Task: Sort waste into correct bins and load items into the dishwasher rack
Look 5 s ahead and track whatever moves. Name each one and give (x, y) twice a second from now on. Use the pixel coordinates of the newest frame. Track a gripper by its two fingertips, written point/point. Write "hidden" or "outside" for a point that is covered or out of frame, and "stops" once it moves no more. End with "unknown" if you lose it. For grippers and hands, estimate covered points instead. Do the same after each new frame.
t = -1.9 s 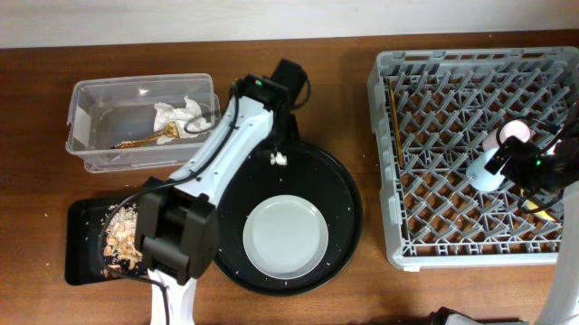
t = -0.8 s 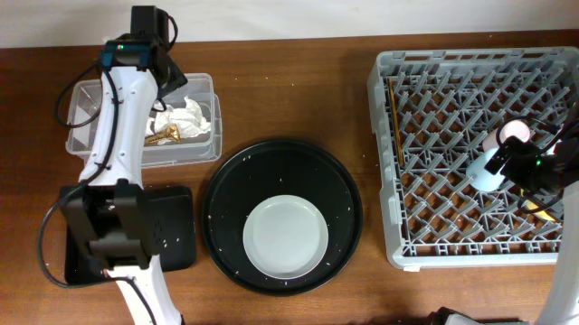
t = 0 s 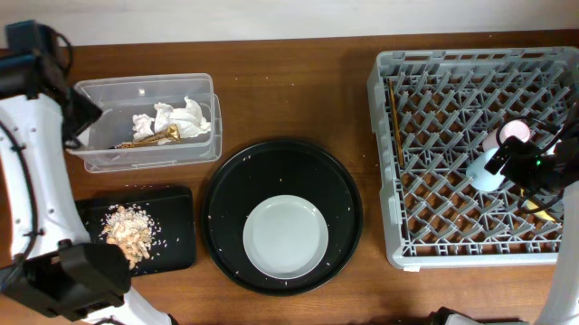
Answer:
light grey plate: (285, 237) (285, 237) (285, 237) (285, 237) (285, 237) (285, 237) (285, 237) (288, 222) (294, 184) (382, 97) (408, 81)
robot's right gripper: (494, 167)/(539, 199) (472, 170)/(511, 203) (392, 181)/(429, 190) (294, 214)/(327, 185) (298, 218)/(318, 207) (304, 218)/(322, 209) (305, 215)/(320, 207) (316, 217)/(317, 217) (327, 173)/(328, 173) (428, 94)/(428, 94) (472, 67)/(473, 67)

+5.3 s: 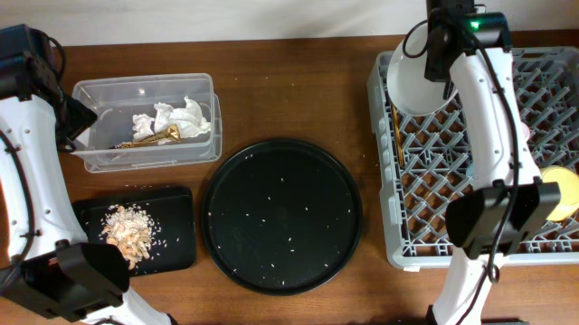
light grey plate: (423, 72) (418, 75) (403, 83) stops
robot's right gripper: (465, 70)/(465, 70) (456, 72)/(456, 72) (413, 80)/(449, 77) (429, 78)/(488, 85) (454, 162)/(517, 173) (444, 227)/(504, 238) (443, 227)/(503, 238) (463, 252)/(524, 262) (431, 229)/(480, 235) (409, 210)/(452, 213) (406, 195)/(446, 199)

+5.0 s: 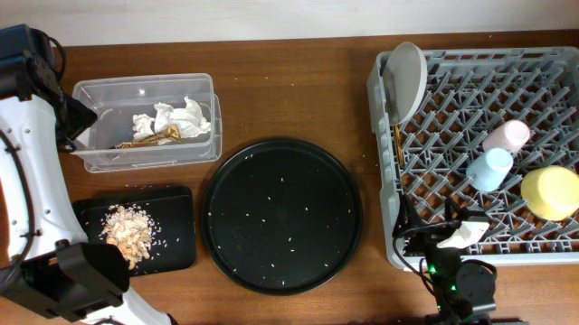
robot's left gripper: (34, 168)/(75, 131) (34, 168)/(75, 131) (34, 168)/(75, 131) (34, 168)/(75, 131) (34, 168)/(75, 131) (34, 168)/(75, 131) (32, 164)/(75, 125) (63, 233)/(112, 193) (109, 230)/(156, 204) (158, 210)/(201, 206) (150, 206)/(195, 203)
robot's right gripper: (406, 195)/(446, 199) (424, 186)/(468, 190) (419, 195)/(468, 196) stops

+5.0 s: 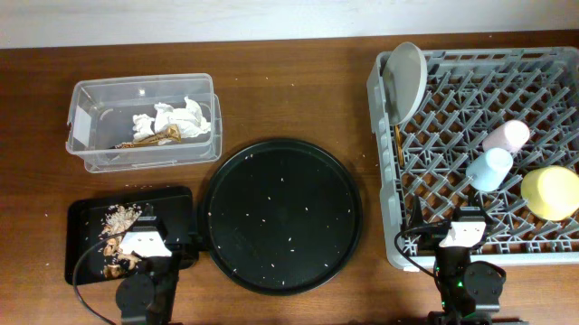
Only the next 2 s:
robot's left gripper: (150, 206)/(195, 203) (138, 209)/(187, 205) stops

